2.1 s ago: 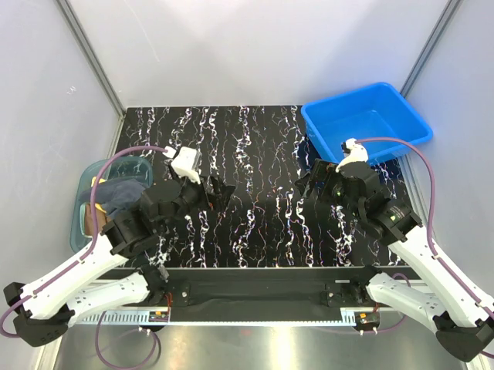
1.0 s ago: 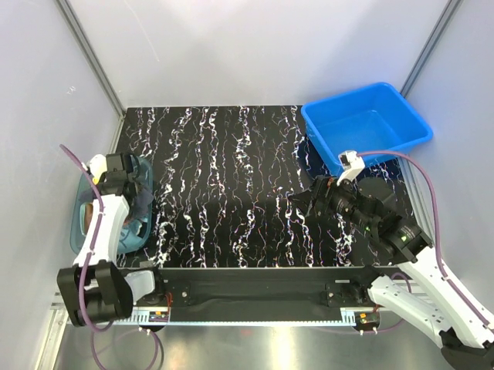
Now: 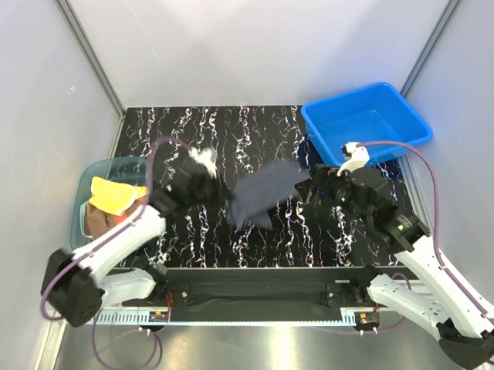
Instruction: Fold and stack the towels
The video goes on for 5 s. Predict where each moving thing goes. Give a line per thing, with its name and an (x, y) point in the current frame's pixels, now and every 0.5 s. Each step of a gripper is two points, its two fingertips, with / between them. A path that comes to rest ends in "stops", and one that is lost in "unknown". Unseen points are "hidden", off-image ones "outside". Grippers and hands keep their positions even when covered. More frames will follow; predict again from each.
dark grey towel: (264, 191) (257, 206) (251, 220) (252, 220) (251, 220) (249, 220) (245, 219) (243, 217) (243, 217) (246, 215) (262, 170)
robot's left gripper: (234, 196)/(234, 196) (227, 186)/(240, 185) (286, 223)/(295, 233) (295, 233)/(296, 233) (285, 215)/(289, 219) (286, 235)/(292, 241) (258, 196)/(258, 196) (224, 195)/(224, 195) (219, 193)/(219, 193) (218, 192)/(218, 192) (217, 134)/(217, 134)
robot's right gripper: (297, 184)/(320, 183) (290, 207)/(302, 210) (337, 170)/(346, 177) (331, 179)/(341, 185) (321, 178)/(332, 185) (321, 178)/(332, 185) (300, 176)/(311, 182) (268, 177)/(277, 179) (260, 193)/(268, 194) (269, 197)/(273, 197) (291, 141)/(291, 141)

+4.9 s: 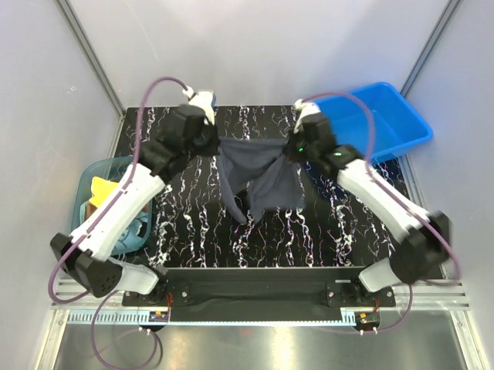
dark grey towel: (260, 175) (266, 169) (265, 228) (266, 235) (266, 235) (266, 235) (266, 235) (271, 233) stops
robot's left gripper: (218, 142)/(218, 142) (219, 152)/(219, 152) (238, 182)/(238, 182) (222, 169)/(235, 169) (198, 236)/(212, 235) (199, 245)/(212, 242) (201, 243)/(214, 241) (205, 244)/(219, 243) (221, 250)/(235, 256) (226, 244)/(240, 252) (226, 243)/(236, 250)
robot's right gripper: (285, 152)/(285, 152) (313, 159)/(313, 159) (304, 205)/(304, 205) (289, 192)/(295, 193) (257, 213)/(264, 212) (252, 218)/(258, 217) (254, 219)/(254, 219) (271, 191)/(271, 191) stops

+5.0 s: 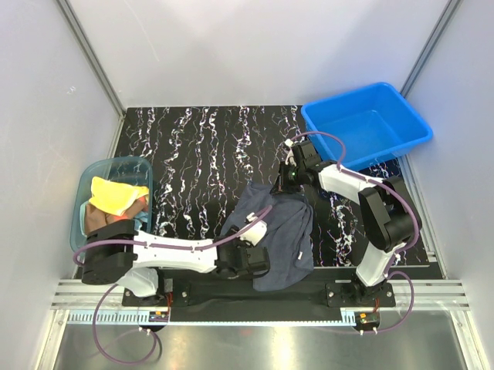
dark grey towel: (272, 233) (272, 233) (272, 233) (272, 233) (272, 233) (281, 230) (287, 234) (287, 239) stops
robot's left gripper: (226, 243)/(236, 250) (225, 249)/(235, 256) (225, 251)/(233, 257) (225, 250)/(232, 255) (222, 250)/(222, 250) (218, 226)/(218, 226) (230, 224)/(239, 229) (243, 204)/(256, 209) (264, 194)/(274, 201) (266, 198)/(273, 204) (266, 192)/(272, 198)
robot's right gripper: (272, 193)/(272, 193) (270, 194)/(273, 195) (273, 206)/(277, 207) (273, 204)/(280, 204) (274, 200)/(274, 200) (276, 178)/(276, 178) (280, 169)/(280, 169) (321, 209)/(321, 209) (323, 206)/(323, 206) stops

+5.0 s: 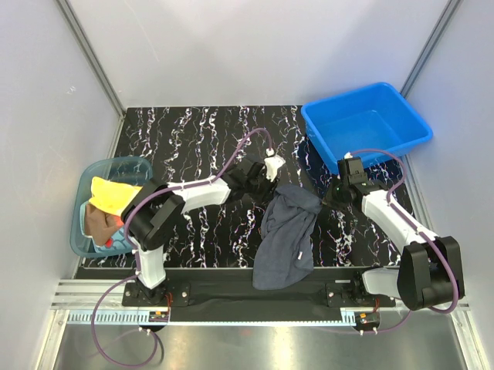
dark grey towel: (287, 238) (287, 238) (287, 238) (287, 237) (288, 192) (284, 163) (274, 133) (259, 157) (297, 219) (259, 189) (262, 176)
robot's left gripper: (266, 192)/(272, 197) (270, 191)/(275, 195) (270, 189)/(273, 192) (272, 195)/(272, 195) (245, 124)/(245, 124) (222, 94)/(222, 94) (206, 65)/(206, 65) (216, 128)/(216, 128) (241, 180)/(241, 180) (189, 103)/(189, 103) (206, 106)/(206, 106)
robot's right gripper: (322, 204)/(322, 204) (321, 204)/(321, 204) (322, 203)/(322, 203) (321, 198)/(321, 198) (330, 117)/(330, 117) (326, 71)/(326, 71) (308, 44)/(308, 44) (326, 114)/(326, 114) (356, 156)/(356, 156) (309, 99)/(309, 99) (274, 88)/(274, 88)

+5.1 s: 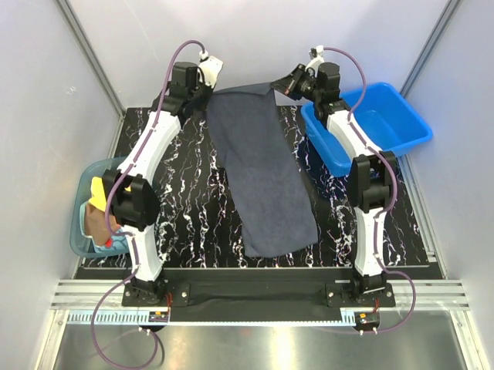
dark grey towel: (263, 173) (255, 129) (256, 158) (265, 173) (265, 175) (257, 169) (261, 168) (265, 179) (268, 184) stops
robot's left gripper: (205, 98)/(205, 98) (194, 65)/(194, 65) (198, 110)/(198, 110) (202, 126)/(202, 126) (195, 83)/(195, 83) (209, 110)/(209, 110) (217, 121)/(217, 121) (220, 157)/(227, 161) (201, 165)/(212, 164) (220, 166)/(229, 165) (224, 166)/(229, 165)
robot's right gripper: (272, 84)/(272, 84) (282, 50)/(282, 50) (305, 111)/(305, 111) (336, 118)/(336, 118) (280, 65)/(280, 65) (270, 88)/(270, 88) (276, 107)/(276, 107) (290, 157)/(290, 157) (298, 184)/(298, 184) stops

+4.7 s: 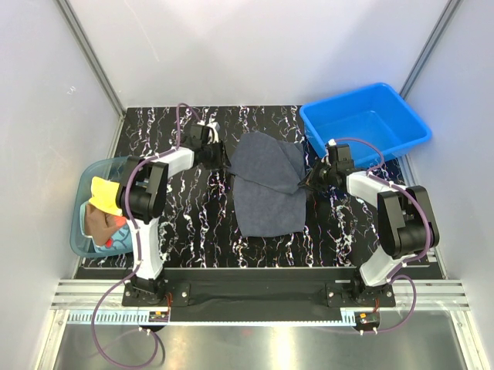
robot's left gripper: (222, 166)/(230, 165) (225, 166)/(230, 166) (231, 168)/(231, 168) (230, 169)/(230, 169) (224, 173)/(224, 173) (224, 170)/(224, 170) (222, 170)/(222, 170) (222, 172)/(222, 172) (222, 173)/(224, 172) stops
robot's right gripper: (299, 185)/(299, 185) (299, 185)/(299, 185) (300, 187)/(303, 189) (292, 187)/(297, 190) (302, 191)/(309, 194) (306, 180)/(314, 183) (303, 172)/(310, 175) (291, 188)/(298, 190) (291, 188)/(293, 189) stops

